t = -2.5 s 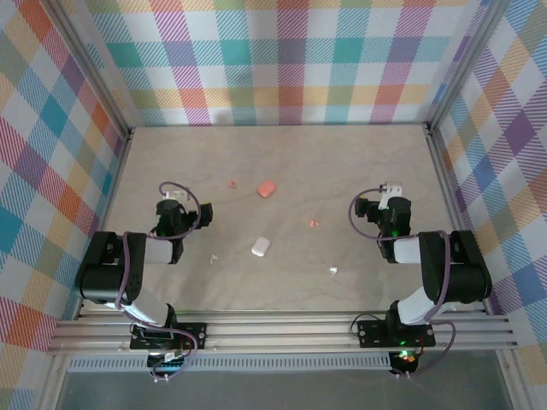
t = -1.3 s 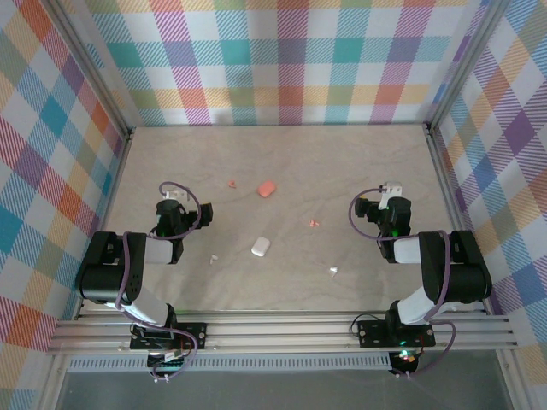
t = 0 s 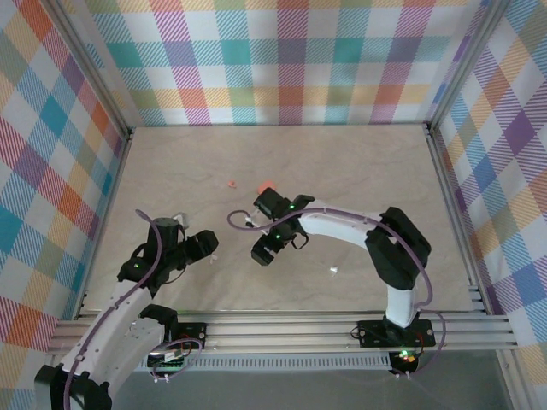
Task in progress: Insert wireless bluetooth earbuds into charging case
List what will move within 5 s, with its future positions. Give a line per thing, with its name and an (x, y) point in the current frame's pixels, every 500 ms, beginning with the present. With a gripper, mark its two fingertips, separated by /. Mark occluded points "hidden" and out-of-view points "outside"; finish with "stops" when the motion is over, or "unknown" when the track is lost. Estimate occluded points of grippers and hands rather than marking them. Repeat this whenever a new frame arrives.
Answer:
white charging case: hidden (261, 247) (261, 247) (262, 242) (269, 215) (272, 199) (272, 197) (272, 195) (268, 186) (263, 173) (267, 168)
robot's left gripper: (198, 247)/(214, 240) (196, 252)/(213, 245) (195, 253)/(212, 246) (200, 249)/(219, 242) (237, 216)/(252, 226) (257, 201)/(271, 210) (265, 202)/(276, 209) (275, 196)/(278, 198) (270, 192)/(273, 194) (264, 171)/(266, 171) (267, 169)/(268, 168)
robot's right gripper: (261, 254)/(277, 234) (256, 253)/(272, 230) (256, 252)/(268, 235) (258, 243)/(270, 233) (265, 193)/(280, 194) (267, 195)/(280, 200) (266, 189)/(278, 196) (268, 187)/(280, 195) (273, 177)/(288, 186) (284, 166)/(293, 172) (275, 165)/(279, 170)

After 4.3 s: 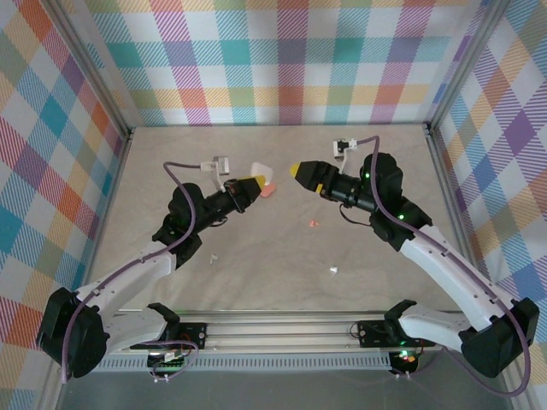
white charging case: (262, 174) (265, 170) (268, 166) (270, 168) (279, 179) (287, 189) (289, 196) (283, 197) stops
robot's left gripper: (261, 178)/(263, 178) (266, 169)/(267, 169) (270, 170)/(271, 170) (267, 173)/(270, 172) (251, 168)/(264, 178) (258, 182)/(270, 207) (270, 189)/(277, 212) (278, 190)/(281, 205) (279, 190)/(281, 201) (280, 194)/(281, 198) (279, 200)/(280, 203)
robot's right gripper: (293, 166)/(304, 172) (278, 166)/(284, 171) (272, 166)/(275, 169) (275, 169)/(276, 170) (289, 186)/(291, 185) (296, 196)/(298, 193) (297, 200)/(299, 197) (290, 198)/(291, 195) (289, 197)/(290, 194) (289, 197)/(290, 193) (290, 198)/(294, 190)

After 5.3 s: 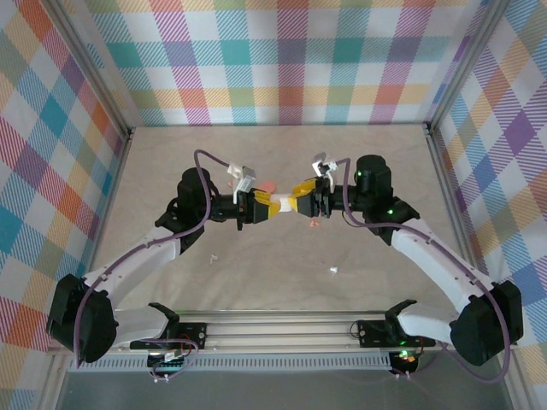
white charging case: (281, 203) (281, 210) (279, 214) (277, 215) (276, 216) (276, 216) (274, 214) (274, 217) (273, 220) (273, 223) (273, 225)
robot's left gripper: (279, 203)/(279, 206) (278, 210)/(278, 213) (277, 214)/(277, 217) (274, 215)/(274, 219) (272, 218)/(273, 222) (273, 217)/(273, 220) (270, 216)/(272, 218) (267, 220)/(268, 222) (268, 222)/(269, 225) (268, 224)/(269, 227) (268, 226)/(269, 229)
robot's right gripper: (290, 196)/(295, 188) (289, 191)/(296, 183) (285, 209)/(289, 197) (277, 212)/(281, 202) (280, 201)/(289, 192) (281, 198)/(291, 191) (291, 195)/(303, 189) (324, 236)/(341, 240) (341, 266)/(349, 268) (333, 268)/(343, 270) (332, 268)/(342, 269)

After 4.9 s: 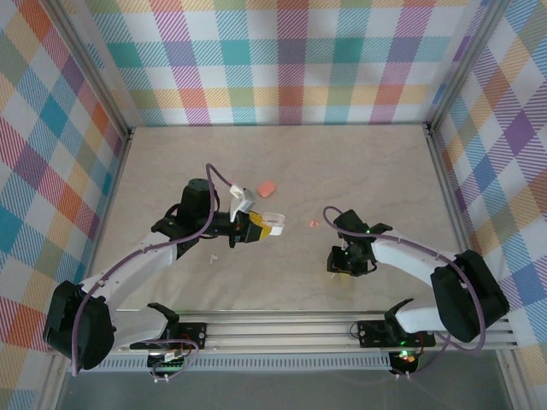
robot's right gripper: (332, 268)/(342, 269) (330, 267)/(339, 268) (328, 266)/(339, 268) (329, 268)/(337, 269) (331, 268)/(336, 268) (328, 246)/(332, 245) (307, 224)/(309, 222) (293, 225)/(294, 221) (281, 227)/(282, 224) (276, 224)/(276, 220) (278, 226)/(278, 223)

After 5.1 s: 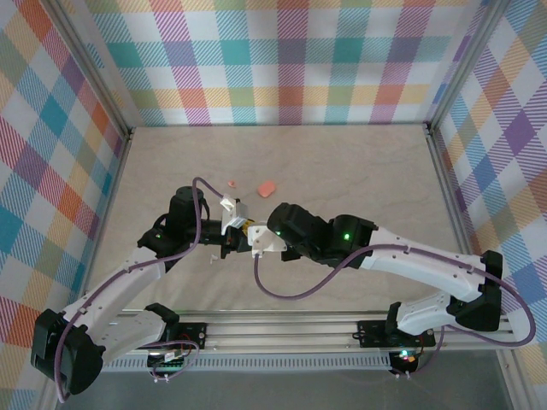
white charging case: (266, 231) (266, 232) (267, 232) (267, 232) (265, 225) (254, 217) (226, 216) (203, 223) (196, 224) (190, 226) (187, 226)
white earbud: hidden hidden hidden hidden hidden (260, 216) (232, 214) (211, 220) hidden hidden hidden
robot's left gripper: (264, 234)/(264, 238) (265, 235)/(265, 239) (265, 237)/(266, 241) (265, 237)/(265, 241) (264, 228)/(265, 232) (253, 219)/(255, 222) (218, 220)/(221, 223) (191, 230)/(195, 232) (186, 231)/(190, 233) (184, 234)/(188, 236) (183, 236)/(187, 238)
robot's right gripper: (278, 225)/(278, 223) (276, 231)/(275, 227) (276, 235)/(274, 228) (275, 236)/(274, 226) (282, 232)/(284, 217) (297, 207)/(307, 195) (280, 215)/(290, 214) (225, 235)/(233, 233) (208, 249)/(216, 245) (208, 252)/(218, 246) (208, 259)/(218, 252)

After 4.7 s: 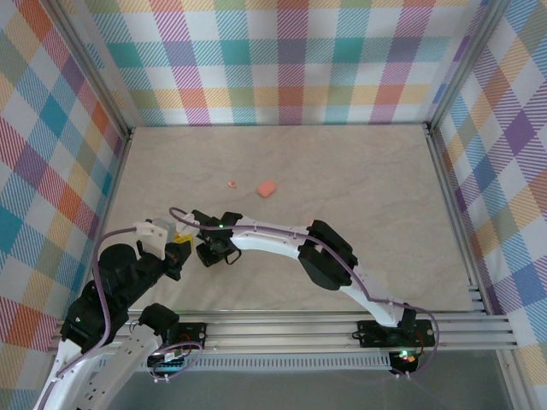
white charging case: (187, 226) (187, 226) (191, 225) (199, 224) (209, 223) (213, 225) (210, 229) (220, 245) stops
white earbud: hidden hidden (198, 223) (205, 222) (215, 221) (219, 223) (216, 226) (227, 244) stops
robot's left gripper: (183, 235)/(187, 237) (183, 236)/(187, 238) (184, 235)/(188, 237) (197, 232)/(201, 234) (207, 230)/(210, 232) (210, 229)/(213, 231) (206, 235)/(209, 238) (215, 250)/(217, 254) stops
robot's right gripper: (207, 256)/(218, 249) (210, 258)/(218, 253) (218, 253)/(225, 248) (251, 239)/(258, 235) (273, 237)/(280, 233) (268, 237)/(278, 233) (246, 236)/(253, 233) (247, 240)/(255, 236) (250, 247)/(257, 243) (262, 235)/(270, 232) (245, 243)/(250, 241)

